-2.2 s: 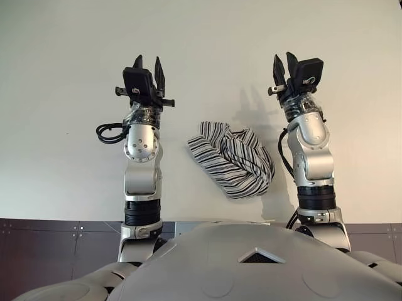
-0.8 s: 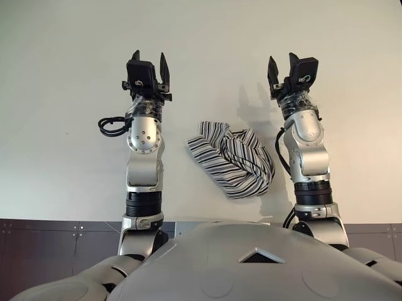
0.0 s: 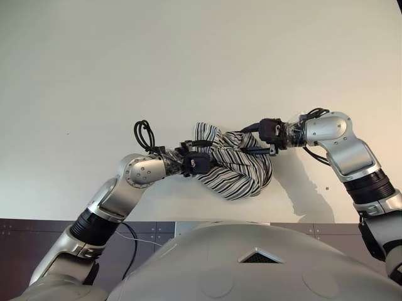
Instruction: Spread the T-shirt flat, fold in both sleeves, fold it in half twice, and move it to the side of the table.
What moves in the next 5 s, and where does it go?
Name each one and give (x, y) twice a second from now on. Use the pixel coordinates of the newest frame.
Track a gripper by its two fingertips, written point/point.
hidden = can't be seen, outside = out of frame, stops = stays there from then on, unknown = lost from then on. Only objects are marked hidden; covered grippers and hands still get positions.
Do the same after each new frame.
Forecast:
striped T-shirt: (235, 161) (212, 131) (214, 139) (214, 140) (214, 142) (214, 136) (214, 130) (215, 124) (215, 129) (223, 130) (249, 133)
left gripper: (212, 144)/(217, 163) (151, 97)/(161, 117) (173, 54)/(188, 77) (188, 97)/(196, 117) (202, 139)/(203, 158) (198, 139)/(198, 153) (194, 139)/(194, 148) (190, 139)/(190, 144) (177, 129)/(180, 145) (200, 126)/(202, 143) (200, 95)/(203, 112)
right gripper: (242, 151)/(241, 130) (279, 137)/(282, 120) (274, 145)/(276, 125) (272, 158)/(274, 138) (271, 171)/(271, 152) (269, 166)/(271, 151) (268, 162)/(271, 150) (266, 157)/(271, 149) (299, 113)/(302, 102) (267, 121)/(268, 111) (296, 152)/(294, 142)

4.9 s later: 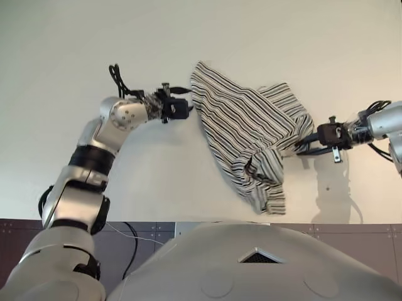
striped T-shirt: (249, 132) (249, 135) (238, 132) (228, 129) (225, 128) (222, 124) (218, 125) (218, 125) (220, 117) (228, 83) (224, 64)
left gripper: (192, 91)/(194, 107) (233, 114)/(236, 133) (211, 81)/(216, 101) (190, 48)/(195, 70) (200, 149)/(204, 165) (160, 141)/(161, 156) (159, 146)/(160, 163) (158, 155)/(156, 171) (156, 132)/(154, 139) (141, 50)/(138, 60) outside
right gripper: (296, 154)/(295, 144) (292, 144)/(291, 134) (288, 146)/(287, 135) (283, 148)/(283, 136) (293, 127)/(294, 116) (291, 132)/(292, 122) (284, 160)/(284, 149) (274, 157)/(275, 146) (284, 138)/(280, 132) (328, 85)/(322, 75) outside

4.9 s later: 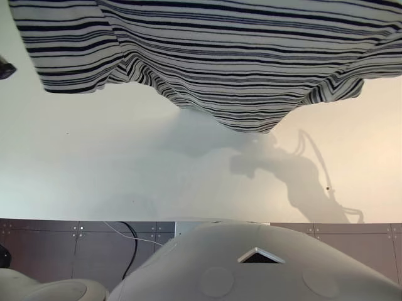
striped T-shirt: (223, 56) (229, 94) (228, 111) (227, 106) (228, 108) (228, 118) (228, 129) (227, 139) stops
left gripper: outside outside (178, 46)/(175, 53) (171, 24)/(176, 37) (187, 136)/(188, 145) (177, 149)/(177, 157) (160, 129)/(161, 135) (143, 108)/(145, 114) (140, 103)/(142, 109) (137, 101)/(139, 105) (136, 97)/(138, 101)
right gripper: outside outside (281, 54)/(283, 48) (280, 37)/(287, 28) (279, 143)/(280, 132) (289, 154)/(291, 142) (303, 132)/(307, 120) (316, 110)/(323, 97) (313, 109)/(320, 96) (306, 114)/(312, 101) (303, 116)/(308, 104)

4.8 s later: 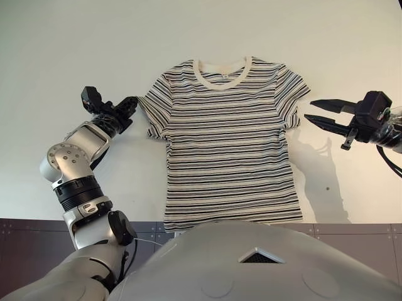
left gripper: (136, 97)/(138, 101) (137, 97)/(139, 101) (139, 98)/(141, 102) (140, 98)/(142, 103) (141, 100)/(144, 107) (141, 101)/(145, 110) (150, 87)/(153, 100) (178, 85)/(180, 92) (183, 95)/(186, 102) (182, 108)/(185, 115) (181, 120)/(184, 128)
right gripper: (304, 115)/(310, 103) (301, 117)/(307, 105) (298, 118)/(303, 106) (295, 119)/(301, 108) (295, 121)/(300, 109) (295, 123)/(300, 111) (294, 124)/(299, 112) (286, 126)/(292, 115) (288, 119)/(292, 110) (291, 109)/(293, 103) (295, 99)/(295, 95)

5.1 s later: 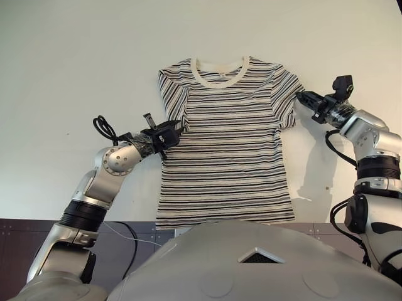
striped T-shirt: (224, 141) (224, 141) (222, 143) (222, 144) (222, 145) (222, 145) (223, 133) (226, 123) (228, 119) stops
left gripper: (181, 120)/(184, 128) (182, 119)/(185, 127) (182, 118)/(186, 126) (183, 122)/(186, 129) (180, 142)/(182, 150) (174, 118)/(179, 125) (187, 94)/(189, 103) (177, 100)/(180, 109) (163, 139)/(166, 149) (161, 184)/(161, 195) (169, 181)/(166, 191)
right gripper: (297, 97)/(296, 93) (290, 87)/(290, 82) (256, 78)/(257, 73) (254, 87)/(257, 81) (276, 131)/(279, 124) (287, 124)/(291, 117) (264, 99)/(265, 93) (278, 123)/(280, 116) (298, 169)/(300, 160) (299, 199)/(298, 189) (290, 191)/(288, 181)

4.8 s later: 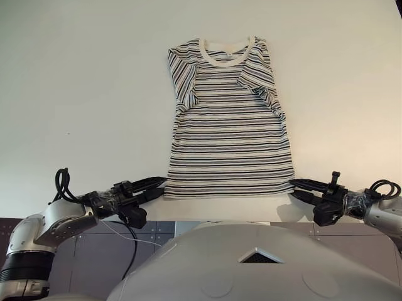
striped T-shirt: (229, 121) (229, 121) (232, 127) (244, 150) (243, 115) (242, 101) (237, 102) (232, 114) (207, 117) (201, 115) (201, 115)
left gripper: (167, 179)/(165, 190) (171, 185)/(168, 192) (173, 195)/(170, 199) (171, 217)/(169, 223) (171, 92)/(172, 97) (188, 53)/(189, 61) (189, 24)/(195, 40) (183, 108)/(187, 118) (158, 82)/(160, 93) (192, 98)/(195, 112) (170, 71)/(177, 86)
right gripper: (290, 193)/(289, 181) (290, 189)/(287, 181) (297, 196)/(293, 190) (325, 228)/(322, 223) (321, 97)/(323, 91) (287, 69)/(290, 62) (269, 70)/(272, 59) (264, 104)/(262, 95) (242, 131)/(240, 122) (283, 119)/(285, 107) (202, 75)/(202, 61)

